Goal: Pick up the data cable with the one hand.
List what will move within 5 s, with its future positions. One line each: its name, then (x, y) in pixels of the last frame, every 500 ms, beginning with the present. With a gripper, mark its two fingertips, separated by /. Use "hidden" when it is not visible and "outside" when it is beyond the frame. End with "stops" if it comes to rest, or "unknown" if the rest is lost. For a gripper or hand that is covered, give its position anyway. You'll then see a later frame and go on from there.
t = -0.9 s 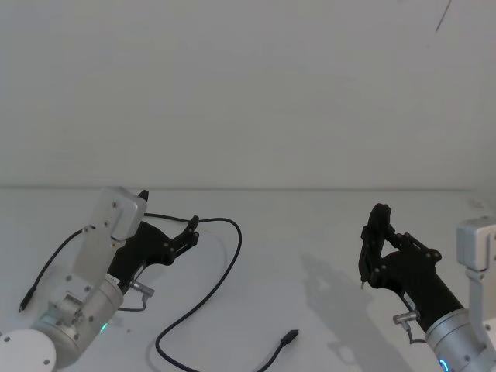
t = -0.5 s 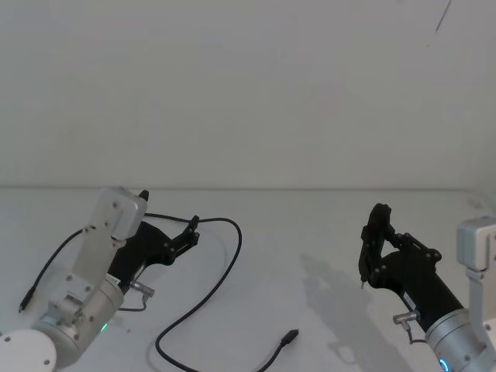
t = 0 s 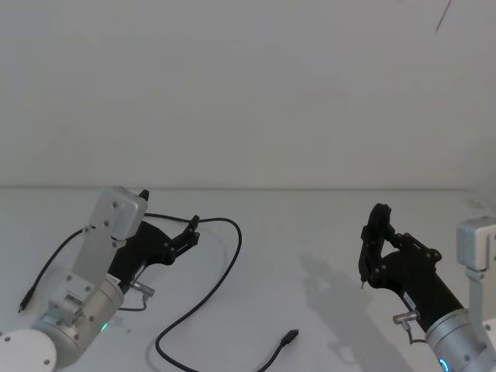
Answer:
black data cable: (167, 285) (167, 285) (167, 285) (167, 285) (167, 285) (167, 285) (167, 285) (167, 285) (163, 283) (158, 281) (161, 277)
robot's left gripper: (149, 189)/(198, 216) (150, 190)/(199, 217) (167, 203)/(212, 236) (180, 240)/(216, 284) (188, 286)/(211, 344) (195, 310)/outside (203, 320)/outside (215, 327)/outside (223, 341)/outside (224, 356)/(226, 363) (224, 357)/(226, 362)

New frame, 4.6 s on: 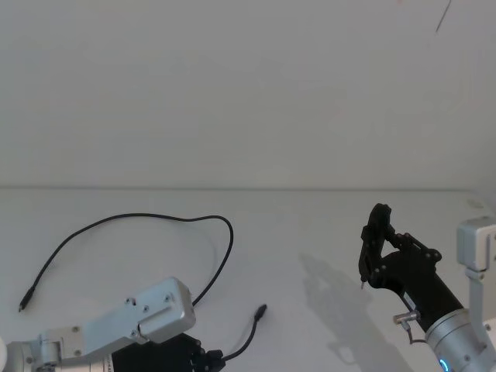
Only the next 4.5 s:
black data cable: (157, 281) (162, 276) (167, 271) (173, 266) (178, 261) stops
black electric screwdriver: (373, 243) (378, 236) (383, 228) (390, 212) (400, 182) (399, 162) (383, 164) (373, 166) (369, 169) (368, 173)
robot's left gripper: (224, 357)/(225, 361) (226, 356)/(228, 361) (247, 340)/(248, 345) (265, 315)/(266, 320) (273, 308)/(274, 313) (275, 306)/(276, 311) stops
robot's right gripper: (368, 226)/(383, 223) (368, 226)/(384, 222) (376, 214)/(390, 210) (386, 198)/(399, 194) (402, 158)/(414, 155) (400, 140)/(412, 138) (382, 149)/(393, 146) (372, 148)/(383, 145) (367, 151)/(378, 149) (365, 154)/(376, 151)

